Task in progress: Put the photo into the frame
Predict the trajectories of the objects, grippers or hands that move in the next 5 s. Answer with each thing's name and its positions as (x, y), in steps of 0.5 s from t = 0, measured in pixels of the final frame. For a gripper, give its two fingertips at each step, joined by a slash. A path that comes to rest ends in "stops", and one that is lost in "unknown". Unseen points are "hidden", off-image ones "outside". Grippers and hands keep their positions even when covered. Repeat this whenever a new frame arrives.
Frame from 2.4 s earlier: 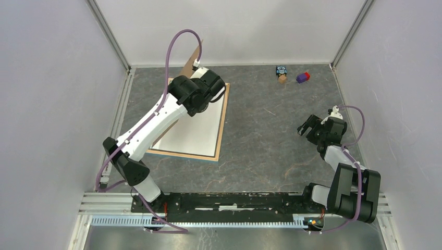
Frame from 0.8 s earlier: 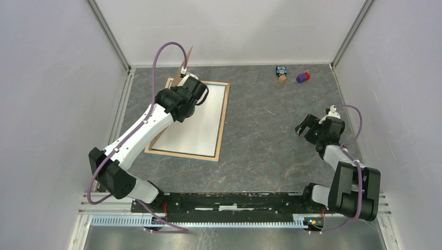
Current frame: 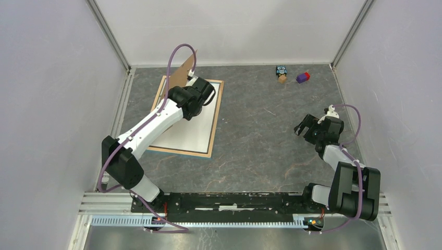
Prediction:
wooden picture frame: (184, 115) (183, 115) (182, 114) (182, 114) (182, 114) (182, 114) (188, 114) (217, 123) (245, 132) stops
brown backing board: (173, 101) (176, 105) (179, 109) (181, 113) (183, 114) (183, 115) (189, 115) (219, 124) (249, 133) stops
white photo sheet: (184, 115) (183, 115) (182, 114) (182, 114) (182, 114) (182, 114) (188, 114) (217, 123) (245, 132) stops
robot's left gripper: (171, 110)/(172, 110) (176, 113)/(183, 115) (178, 118)/(196, 125) (184, 120)/(203, 123) (140, 101)/(155, 89) (147, 105)/(157, 92) (152, 105)/(162, 93) (187, 117)/(194, 104) (210, 130)/(218, 117) stops
robot's right gripper: (295, 128)/(311, 136) (295, 128)/(310, 136) (295, 128)/(310, 136) (295, 128)/(310, 136) (289, 129)/(304, 134) (260, 133)/(275, 132) (243, 127)/(257, 127) (242, 129)/(255, 131) (268, 135)/(284, 136) (270, 136)/(286, 136) (272, 136)/(288, 135)

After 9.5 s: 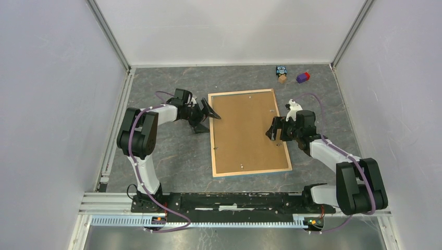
robot's left gripper: (210, 131)/(220, 119) (199, 126)/(212, 119) (201, 125)/(213, 121) (201, 121)/(212, 119) (201, 115)/(212, 112) (202, 110)/(219, 108) (195, 128)/(213, 124) (200, 151)/(215, 147) (202, 148)/(215, 145) (205, 143)/(218, 139) (201, 141)/(218, 136)
robot's right gripper: (266, 133)/(281, 132) (271, 135)/(287, 134) (274, 135)/(291, 135) (273, 135)/(289, 135) (271, 134)/(287, 134) (270, 132)/(285, 132) (270, 132)/(285, 132) (270, 132)/(286, 133) (270, 133)/(286, 133) (270, 133)/(285, 133) (274, 136)/(290, 137)

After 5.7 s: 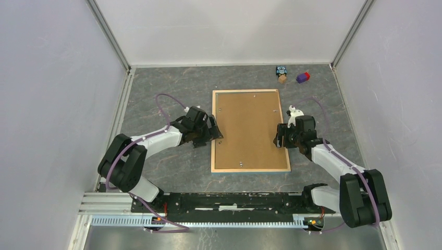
robot's left gripper: (207, 143)/(222, 136) (206, 140)/(220, 132) (209, 132)/(222, 123) (211, 127)/(224, 118) (206, 130)/(221, 122) (207, 135)/(217, 131) (212, 134)/(213, 134) stops
robot's right gripper: (274, 141)/(285, 140) (274, 138)/(286, 137) (271, 131)/(283, 131) (267, 127)/(278, 126) (270, 130)/(285, 129) (272, 142)/(287, 140) (276, 149)/(292, 146) (277, 139)/(291, 138) (276, 141)/(290, 140) (276, 142)/(288, 142) (276, 137)/(289, 137)

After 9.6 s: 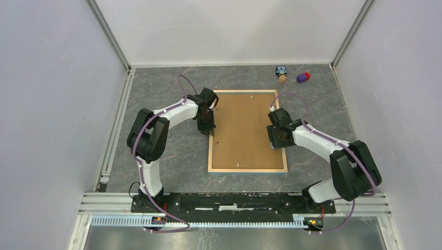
robot's right gripper: (276, 147)/(287, 144) (277, 147)/(285, 145) (282, 146)/(287, 145) (281, 144)/(289, 142) (280, 144)/(288, 142) (281, 144)/(286, 142) (282, 143)/(286, 142) (282, 143)/(285, 142) (275, 138)/(293, 134) (277, 117)/(296, 116) (272, 113)/(288, 111)

